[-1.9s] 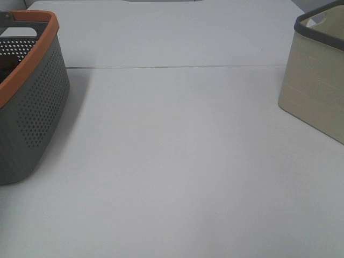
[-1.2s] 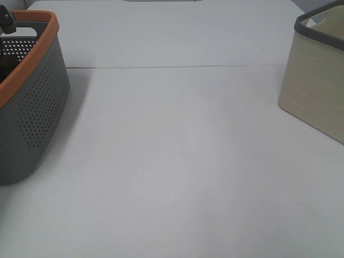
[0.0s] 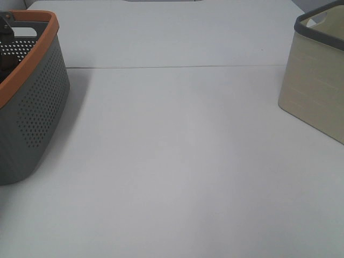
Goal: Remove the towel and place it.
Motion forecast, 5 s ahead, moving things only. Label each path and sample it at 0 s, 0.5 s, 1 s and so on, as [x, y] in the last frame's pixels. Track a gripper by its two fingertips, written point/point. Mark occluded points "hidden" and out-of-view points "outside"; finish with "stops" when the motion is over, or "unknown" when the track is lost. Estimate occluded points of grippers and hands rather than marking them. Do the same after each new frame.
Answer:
dark grey towel: hidden hidden hidden [7, 58] [18, 52] [38, 41] [59, 29] [96, 42] [135, 46] [140, 46] [147, 48]
right gripper: outside outside outside outside outside outside outside outside outside [326, 87]/[326, 84] [298, 75]/[299, 71]

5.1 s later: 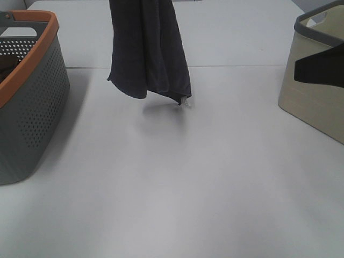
dark grey towel: [149, 48] [144, 48] [148, 51] [147, 49] [147, 49] [147, 49] [151, 51] [165, 57] [181, 66] [177, 70] [164, 52]
right gripper: [295, 73]/[295, 69] [255, 71]/[255, 67] [191, 70]/[191, 66] [159, 64]/[162, 58] [154, 78]/[157, 67] [158, 73]/[159, 68] [169, 74]/[169, 70] [204, 76]/[203, 72] [253, 68]/[252, 64] [261, 55]/[259, 52] outside

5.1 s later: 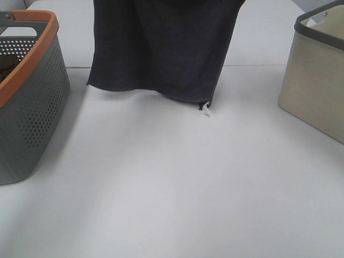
dark grey towel: [161, 46] [169, 41] [176, 36] [179, 33] [180, 48] [184, 72] [187, 95] [189, 110] [188, 116] [187, 121] [186, 122]
left gripper: outside outside outside outside outside [135, 69]/[138, 69] [128, 103]/[132, 103] [119, 136]/[122, 136] [116, 146]/[119, 146] stops
right gripper: outside outside outside outside outside [248, 72]/[251, 73] [255, 103]/[259, 104] [271, 146]/[275, 146] [270, 150]/[274, 150] [264, 151]/[278, 147] [260, 150]/[283, 145]

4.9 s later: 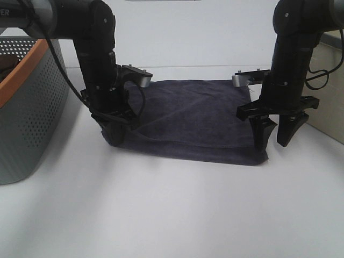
left gripper: [115, 145]/[118, 145] [108, 144]/[126, 152] [83, 100]/[112, 108] [57, 52]/[96, 61] [24, 15]/[70, 22] outside outside outside outside outside outside
right gripper: [260, 150]/[283, 146] [261, 144]/[284, 140] [285, 104]/[306, 100] [310, 62]/[330, 58] [338, 32]/[343, 28] outside outside outside outside outside outside

